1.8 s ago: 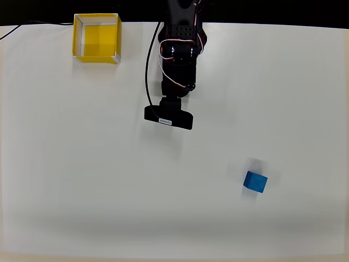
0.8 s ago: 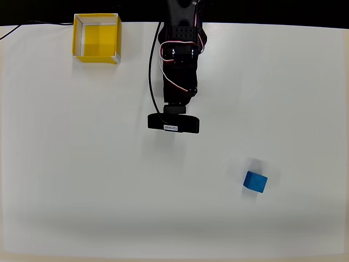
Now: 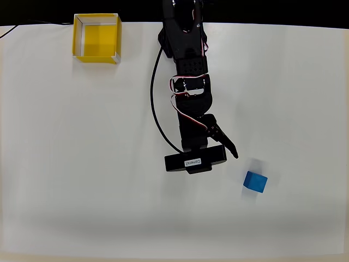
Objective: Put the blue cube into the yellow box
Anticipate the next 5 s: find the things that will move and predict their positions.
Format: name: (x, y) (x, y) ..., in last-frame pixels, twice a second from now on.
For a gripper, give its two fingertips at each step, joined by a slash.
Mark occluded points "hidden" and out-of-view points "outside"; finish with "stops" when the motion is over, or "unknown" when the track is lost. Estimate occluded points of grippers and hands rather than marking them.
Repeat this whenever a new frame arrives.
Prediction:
blue cube: (255, 182) (255, 182) (255, 182) (256, 182) (256, 182) (257, 184) (256, 188) (234, 200) (177, 212) (111, 186) (50, 124)
gripper: (201, 169)/(234, 164) (222, 188)/(257, 178) (234, 192)/(267, 181) (242, 196)/(272, 183) (247, 199)/(275, 186) (253, 200)/(270, 192) (253, 200)/(266, 193) (227, 211)/(241, 207) (172, 227)/(188, 227) (93, 201)/(108, 210) (44, 123)/(52, 137)

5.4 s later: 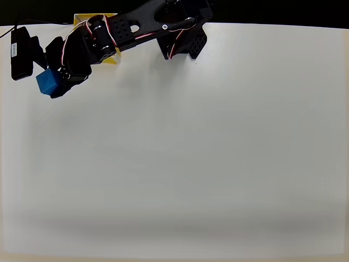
blue cube: (50, 81) (65, 51) (78, 38) (88, 37) (96, 39) (96, 42) (95, 45) (96, 43) stops
gripper: (45, 78)/(49, 94) (64, 47)/(65, 62) (77, 31)/(77, 46) (94, 32)/(93, 46) (98, 34)/(98, 48) (100, 37)/(100, 51) (99, 35)/(99, 55) (95, 27)/(95, 28) (88, 44)/(88, 45) (137, 115)/(137, 115) (183, 114)/(183, 114)

